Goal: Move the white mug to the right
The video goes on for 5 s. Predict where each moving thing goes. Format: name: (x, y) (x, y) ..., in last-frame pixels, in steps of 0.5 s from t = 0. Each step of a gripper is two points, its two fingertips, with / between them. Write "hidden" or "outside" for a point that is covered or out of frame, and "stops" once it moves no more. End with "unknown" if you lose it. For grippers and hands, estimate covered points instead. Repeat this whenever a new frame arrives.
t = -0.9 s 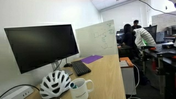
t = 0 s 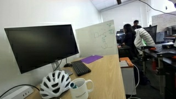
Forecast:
white mug: (80, 90) (80, 90) (80, 90) (80, 90) (80, 90) (80, 90) (80, 90) (80, 90) (80, 90) (81, 89) (85, 81)
teal marker: (76, 89) (76, 89) (76, 89) (76, 89) (76, 89) (76, 89) (76, 89) (76, 89) (76, 89) (79, 87) (84, 78)
gripper: (119, 3)/outside (116, 28)/(116, 27) (108, 42)/(107, 44) (97, 45)/(95, 48) (96, 45)/(95, 49) (91, 57)/(89, 62) (85, 69)/(80, 76) (83, 76)/(78, 83) (84, 84)/(81, 88) (84, 86)/(83, 87) (86, 77)/(85, 77)

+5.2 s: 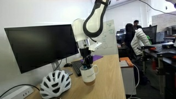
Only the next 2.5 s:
white mug: (89, 75) (103, 71) (107, 73) (105, 71) (103, 70) (100, 73)
teal marker: (87, 72) (100, 68) (103, 69) (101, 67) (99, 67) (97, 68)
gripper: (90, 71)/(90, 72) (106, 67)/(106, 67) (111, 69)/(110, 69) (110, 69)/(109, 69) (108, 68)/(107, 68) (105, 70)/(104, 70)

